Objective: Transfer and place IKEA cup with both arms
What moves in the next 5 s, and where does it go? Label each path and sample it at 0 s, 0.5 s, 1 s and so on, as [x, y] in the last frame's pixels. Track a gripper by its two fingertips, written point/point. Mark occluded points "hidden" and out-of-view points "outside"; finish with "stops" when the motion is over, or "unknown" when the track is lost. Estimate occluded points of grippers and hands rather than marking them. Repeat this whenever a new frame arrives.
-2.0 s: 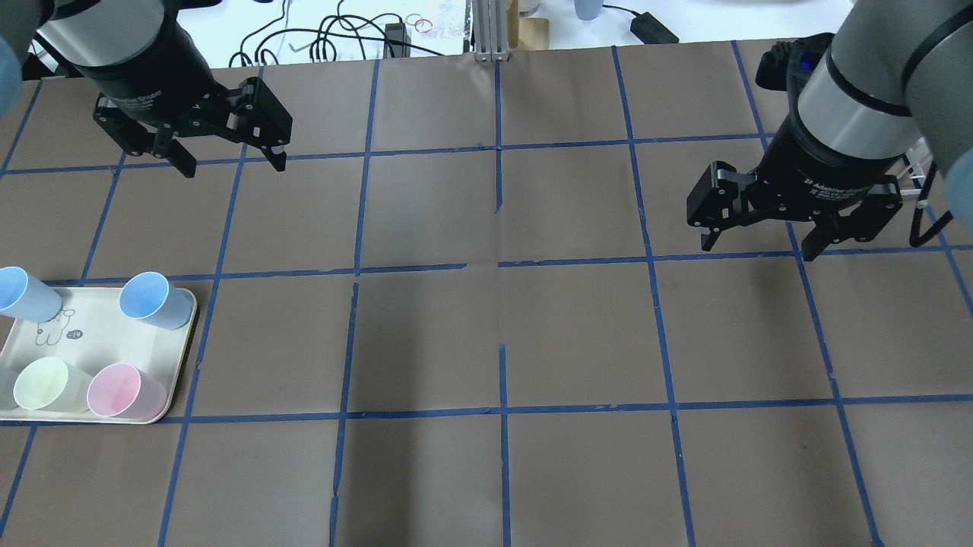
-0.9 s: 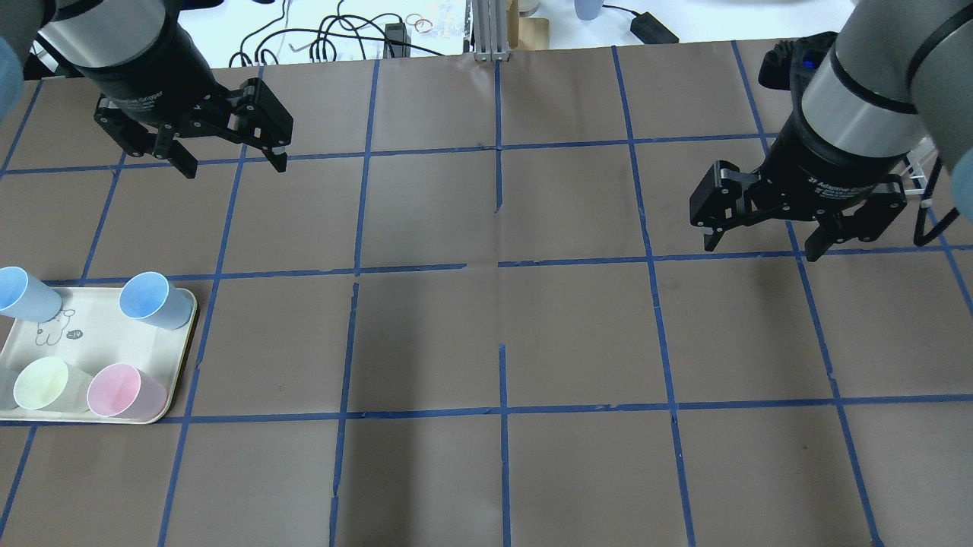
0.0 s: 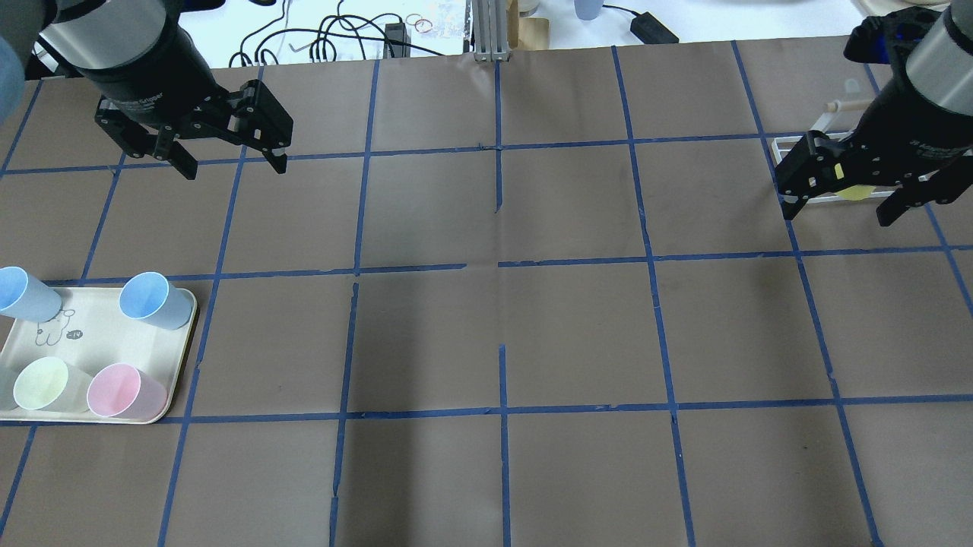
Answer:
robot's right gripper: [785, 217]/[871, 223] [824, 180]/[901, 178] [848, 149]/[917, 139] [862, 144]/[924, 129] [853, 153]/[910, 138] [845, 155]/[901, 141] [840, 157]/[895, 143] [837, 159]/[890, 146] [845, 159]/[883, 149] [857, 148]/[898, 138] [895, 133]/[941, 119]

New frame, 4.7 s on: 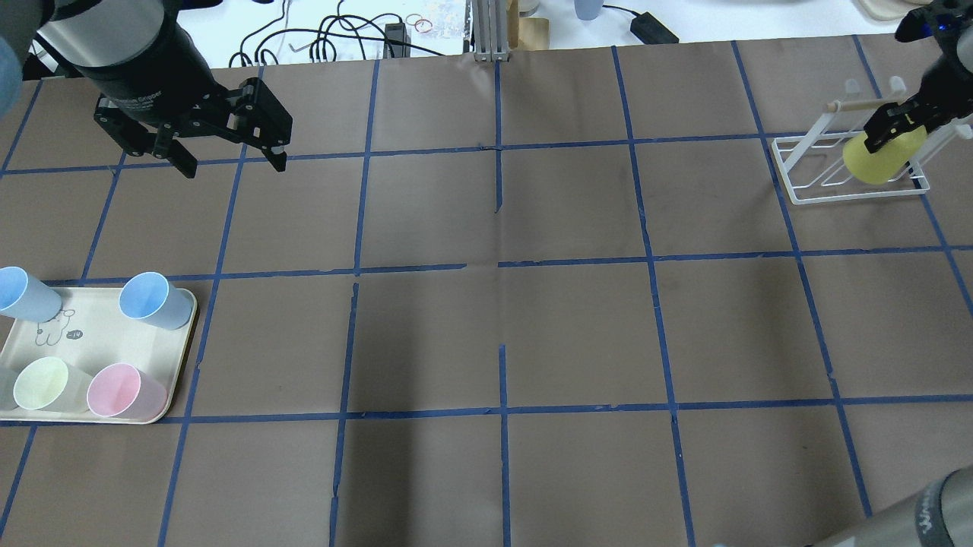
yellow plastic cup: [883, 152] [847, 148] [811, 144] [683, 162] [545, 177] [480, 150] [448, 124] [441, 118] stops
robot's left gripper: [196, 169]/[280, 164] [196, 170]/[280, 165] [196, 177]/[280, 172] [193, 197]/[262, 181] [255, 217]/[290, 177] [330, 219]/[336, 165] [388, 212]/[381, 151] [401, 203]/[391, 140] [438, 196]/[429, 131] [429, 188]/[418, 123] [420, 184]/[408, 120]
robot's right gripper: [872, 141]/[915, 129] [912, 128]/[961, 113] [831, 128]/[882, 117] [660, 160]/[711, 161] [519, 156]/[565, 177] [469, 107]/[498, 156] [460, 93]/[472, 153] [459, 92]/[469, 153] stops

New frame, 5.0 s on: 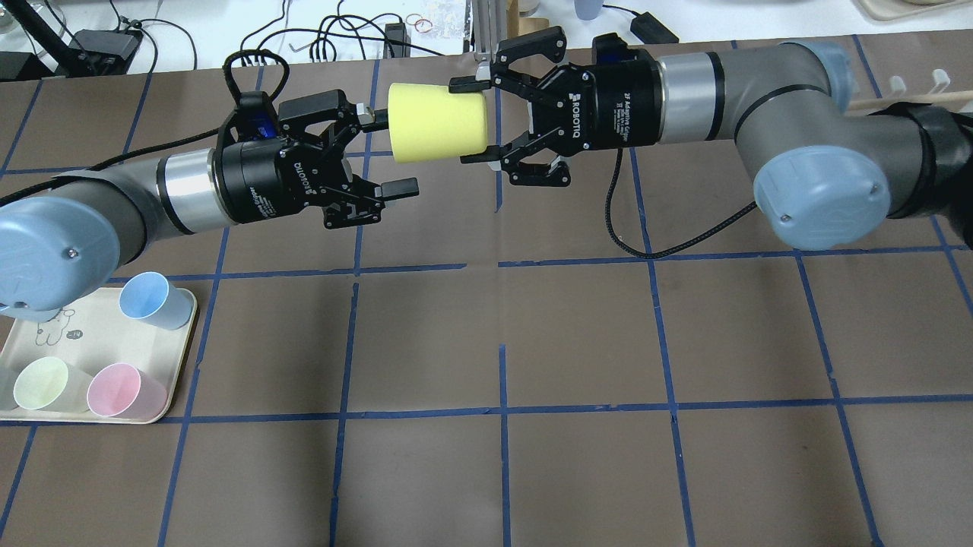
yellow plastic cup: [438, 123] [438, 123] [440, 123] [442, 124] [439, 132] [437, 140] [357, 194] [250, 232] [123, 240] [49, 262] [53, 277]
robot's left gripper: [420, 184]/[408, 120] [429, 176]/[422, 132] [432, 156]/[431, 150] [431, 154]/[431, 149] [431, 156]/[431, 153] [421, 183]/[422, 181] [334, 231]/[336, 229] [212, 235]/[215, 235] [80, 233]/[82, 232] [0, 251]/[2, 252] [18, 268]/[19, 268]
robot's right gripper: [453, 95]/[462, 156] [453, 96]/[462, 156] [454, 96]/[463, 157] [458, 90]/[468, 160] [500, 53]/[505, 143] [612, 46]/[615, 128] [657, 112]/[689, 181] [701, 163]/[759, 218] [699, 217]/[779, 243] [701, 248]/[783, 261] [694, 243]/[777, 253]

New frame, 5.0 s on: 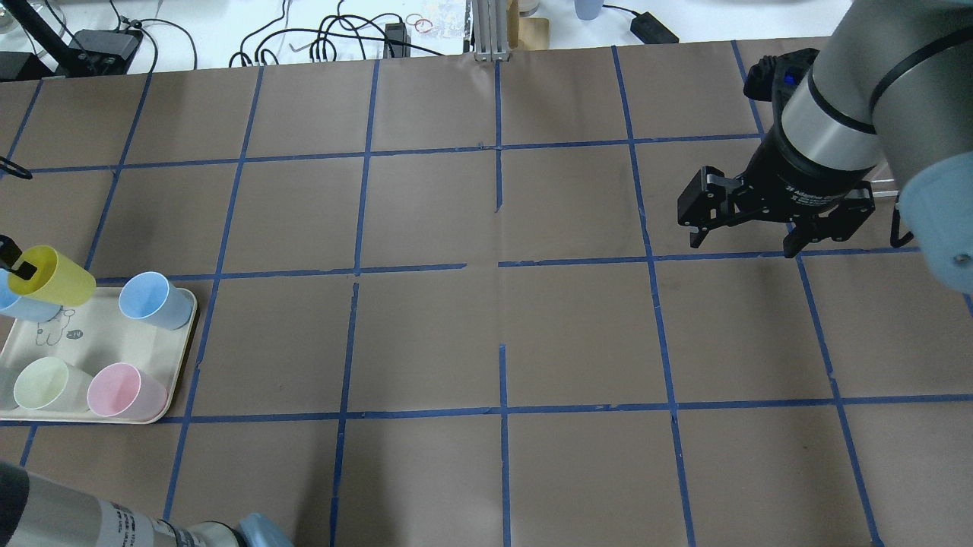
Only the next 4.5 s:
yellow plastic cup: [53, 277] [73, 289] [80, 293] [85, 297] [90, 300] stops
robot's left gripper: [18, 268]/[19, 268] [37, 277]/[38, 277] [49, 284]/[50, 285] [52, 286]/[54, 287] [55, 289]/[57, 289] [48, 287]/[60, 289] [19, 251]/[55, 259] [84, 201]/[144, 203] [197, 215]/[275, 214] [224, 194]/[306, 191]
robot's right gripper: [694, 243]/[777, 253] [690, 250]/[773, 259] [690, 253]/[773, 262] stops

